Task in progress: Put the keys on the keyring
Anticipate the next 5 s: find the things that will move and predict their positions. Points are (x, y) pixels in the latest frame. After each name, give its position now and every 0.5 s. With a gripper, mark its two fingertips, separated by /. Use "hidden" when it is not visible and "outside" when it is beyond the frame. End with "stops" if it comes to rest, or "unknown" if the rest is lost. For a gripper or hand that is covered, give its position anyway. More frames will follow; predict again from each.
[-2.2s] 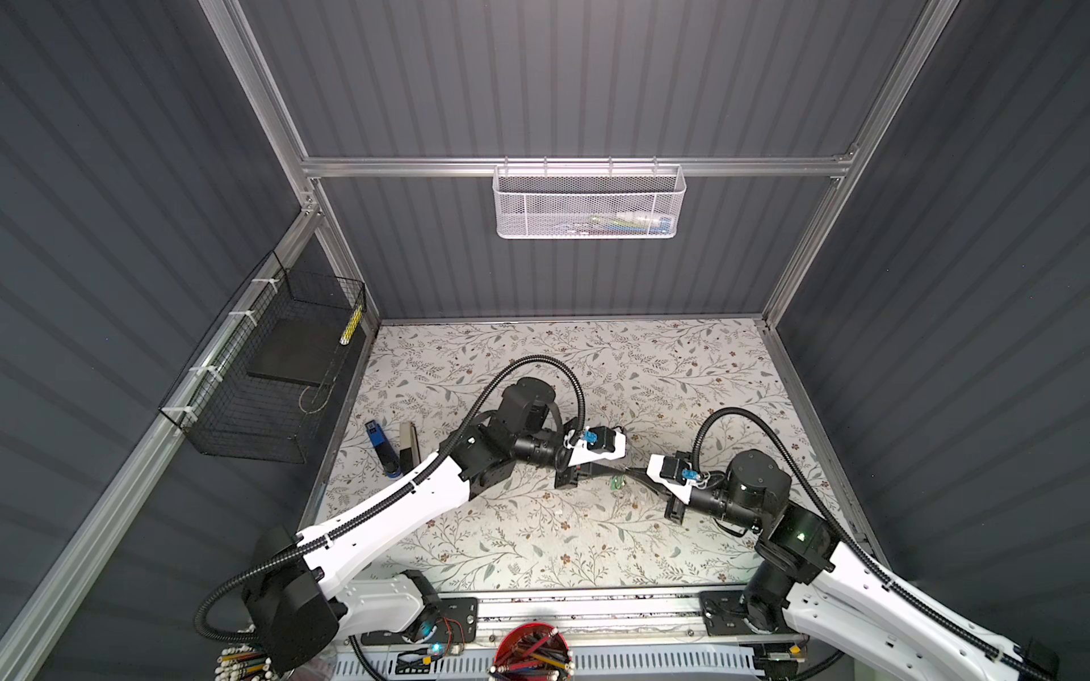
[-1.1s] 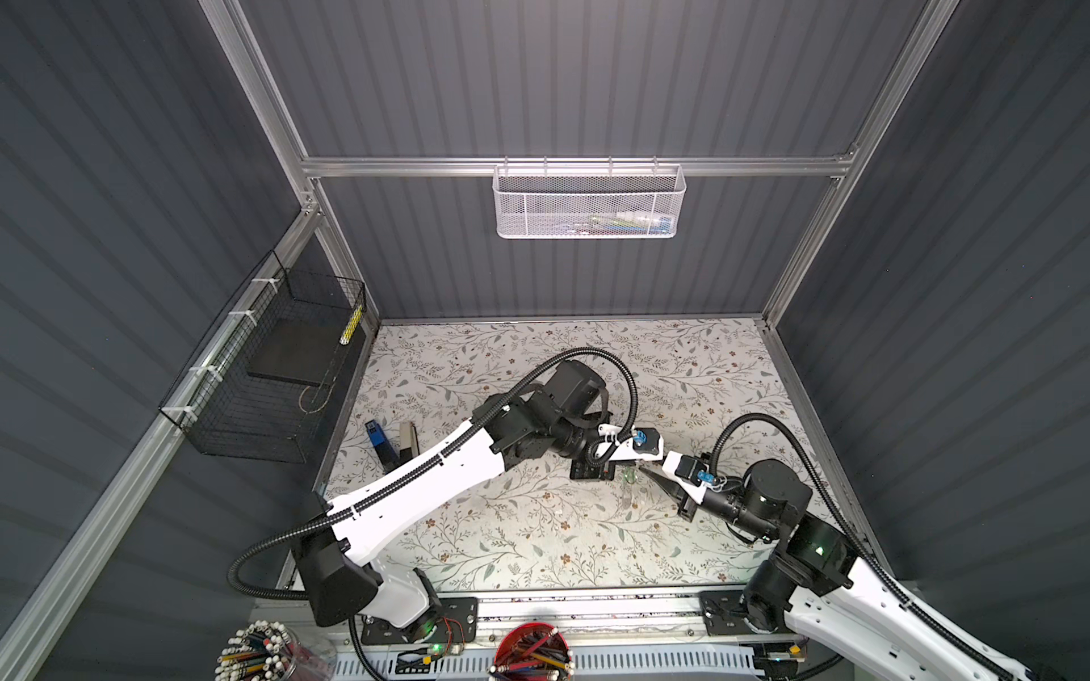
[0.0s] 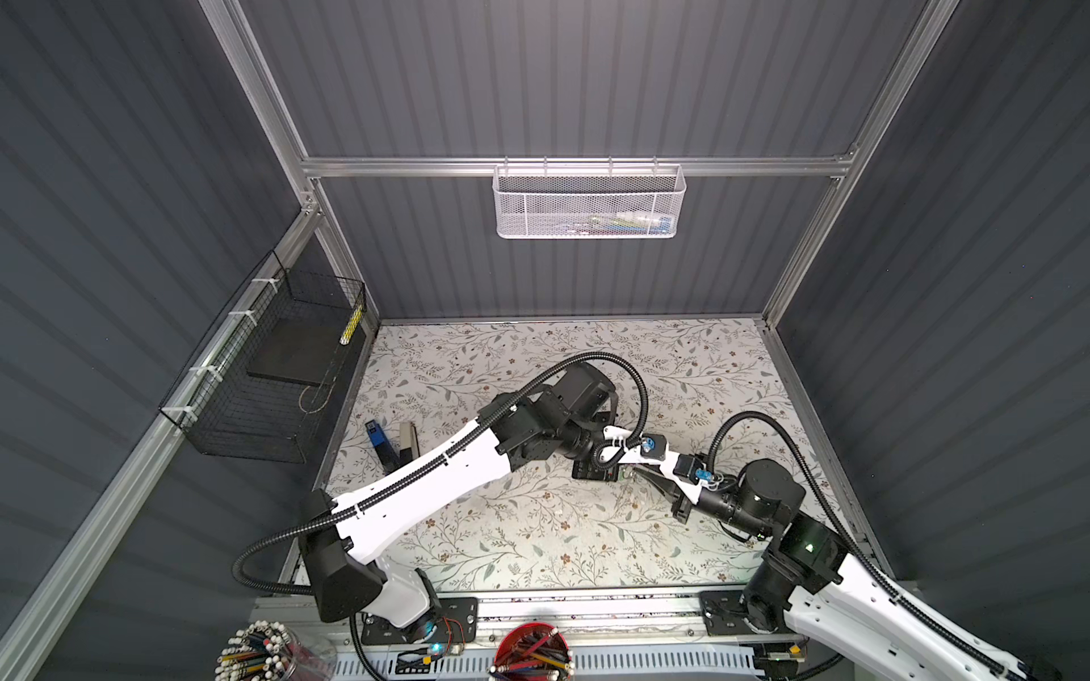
robot's left gripper: (633, 461)/(632, 461) (630, 457)/(627, 475) (618, 460)/(618, 477) (626, 459)/(625, 474) (629, 470)/(629, 470) (627, 459)/(627, 459) (619, 467)/(619, 467) (619, 467)/(619, 468) (618, 452)/(617, 475) (614, 449)/(616, 470) (622, 457)/(623, 469)

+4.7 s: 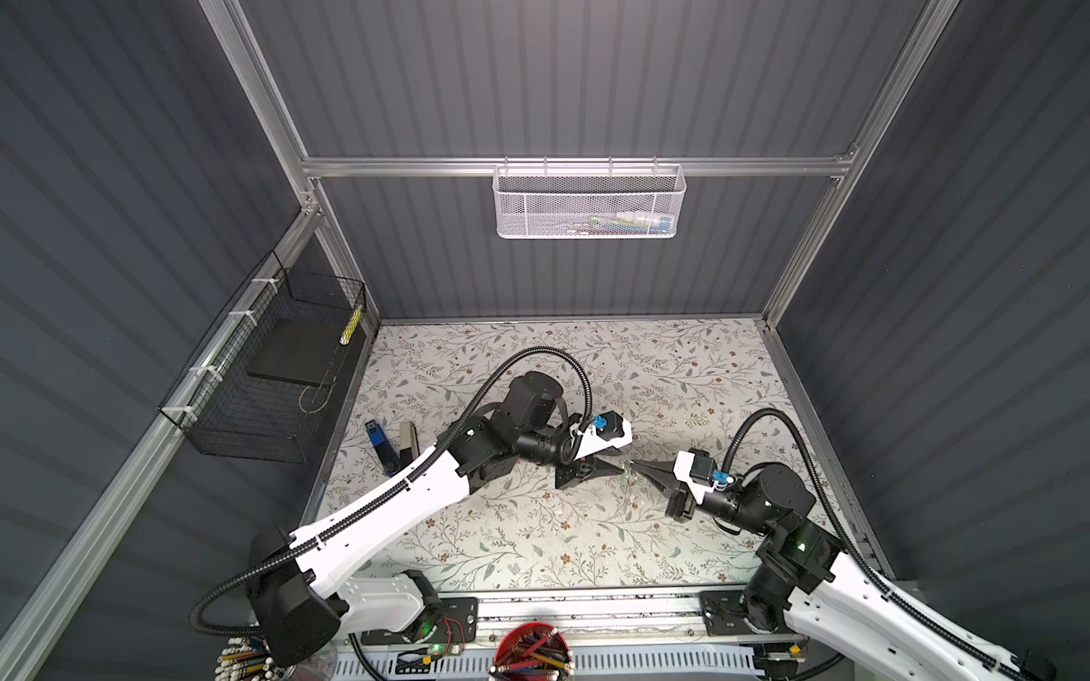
robot's right gripper: (632, 463)/(632, 463) (632, 463)/(632, 463) (630, 466)/(630, 466) (629, 467)/(629, 467) (632, 466)/(632, 466) (633, 468)/(633, 468) (634, 466)/(634, 466) (630, 469)/(630, 468) (630, 470)/(630, 469) (630, 468)/(630, 468) (644, 461)/(655, 442)

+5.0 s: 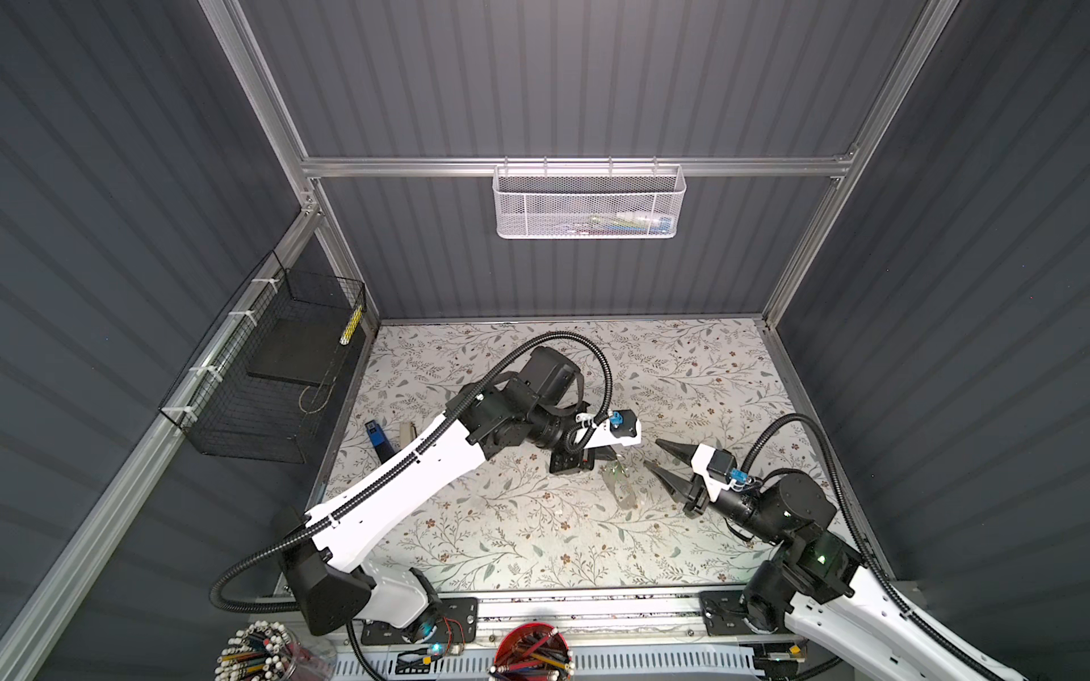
robot's left gripper: (614, 458)/(614, 458) (618, 466)/(618, 466) (616, 467)/(616, 467) (617, 465)/(617, 465) (625, 468)/(625, 468) (626, 464)/(625, 472) (603, 449)/(607, 478) (612, 466)/(617, 492) (626, 461)/(630, 477) (625, 457)/(630, 475) (630, 462)/(631, 466)
robot's right gripper: (644, 461)/(655, 442) (629, 465)/(633, 454) (626, 472)/(629, 461) (625, 472)/(627, 464) (632, 470)/(635, 461) (631, 467)/(631, 467) (632, 465)/(632, 465) (634, 460)/(634, 460) (633, 456)/(633, 456) (637, 450)/(637, 450) (639, 448)/(639, 448)

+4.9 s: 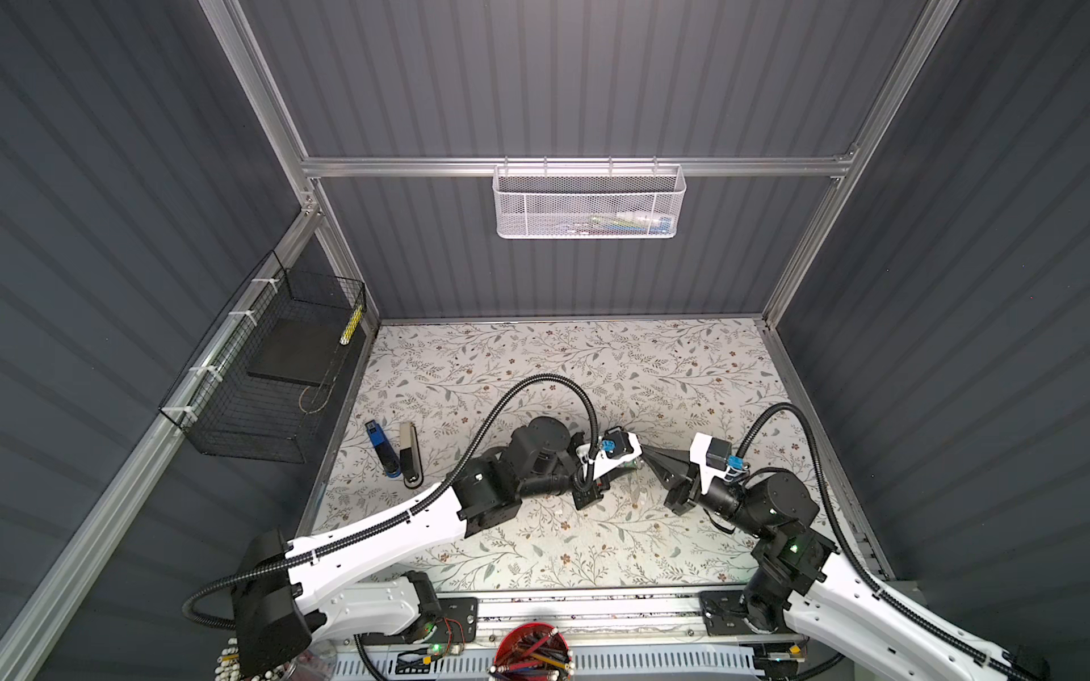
flat metal keyring plate: (630, 475) (630, 482) (631, 494) (632, 501) (632, 502) (632, 500) (631, 499) (629, 502) (627, 502) (629, 495) (631, 490)
robot's left gripper: (629, 460)/(632, 468) (634, 473)/(635, 474) (633, 478)/(633, 479) (624, 476)/(624, 477) (621, 476)/(621, 477) (615, 473)/(615, 474) (616, 478)/(616, 479) (617, 481)/(617, 482) (616, 476)/(616, 477) (614, 473)/(614, 474) (617, 464)/(617, 465)
robot's right gripper: (639, 448)/(639, 448) (639, 455)/(639, 455) (644, 464)/(645, 464) (642, 468)/(642, 468) stops

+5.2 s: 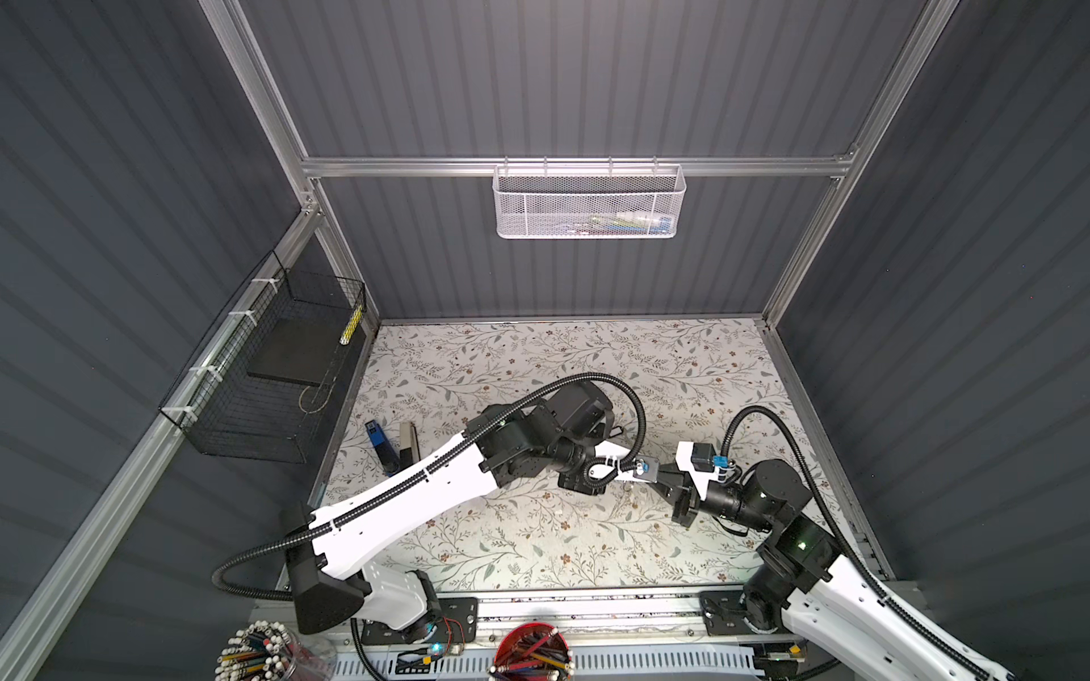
flat metal keyring plate: (632, 489) (634, 485) (636, 485) (661, 468) (634, 474) (607, 477) (598, 477) stops
robot's left gripper: (616, 465)/(616, 466) (611, 457)/(611, 458) (624, 458)/(624, 459) (656, 444)/(656, 444) (584, 469)/(584, 470) (555, 469)/(555, 469) (537, 465)/(544, 480) (534, 404)/(567, 433) (545, 388)/(582, 408) stops
robot's right gripper: (635, 470)/(635, 470) (639, 465)/(643, 456) (678, 442)/(697, 432) (714, 437)/(734, 436) (697, 445)/(715, 446) (676, 454)/(693, 458) (661, 444)/(689, 449) (642, 431)/(675, 435) (643, 433)/(660, 445) (645, 456)/(655, 468) (640, 458)/(647, 467)

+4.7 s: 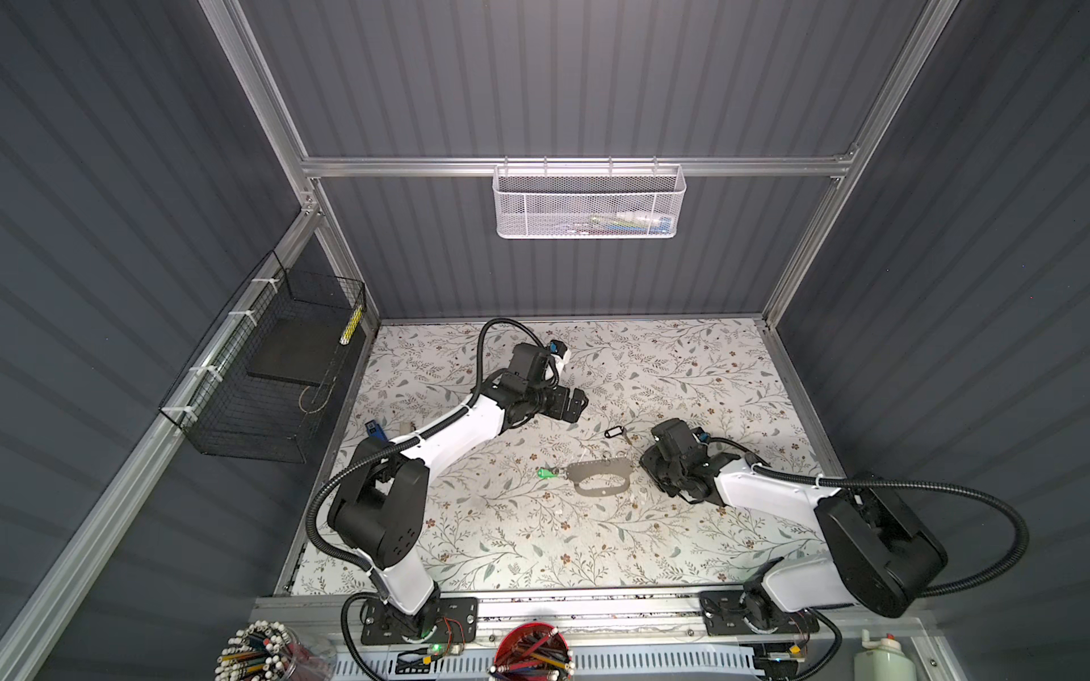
flat metal keyring plate: (598, 477) (598, 477) (598, 477) (598, 473) (598, 473) (598, 473) (598, 473) (597, 472) (591, 461) (594, 453) (608, 451)
key with green tag: (548, 473) (548, 473) (548, 473) (548, 473) (548, 473) (548, 473) (548, 473) (548, 473) (547, 473) (548, 473) (605, 475)
robot's left gripper: (551, 391)/(586, 402) (552, 394)/(586, 405) (552, 394)/(586, 405) (553, 395)/(587, 405) (553, 395)/(588, 406) (553, 395)/(588, 406) (553, 396)/(588, 406) (553, 396)/(588, 407) (545, 395)/(581, 406) (520, 367)/(560, 382) (529, 380)/(560, 401)
robot's right gripper: (644, 458)/(652, 469) (640, 458)/(646, 466) (638, 458)/(642, 463) (639, 461)/(640, 462) (638, 459)/(639, 460) (636, 457)/(641, 464) (634, 458)/(637, 461) (634, 457)/(634, 457) (615, 428)/(615, 428) (609, 427)/(609, 427) (603, 432)/(603, 432)

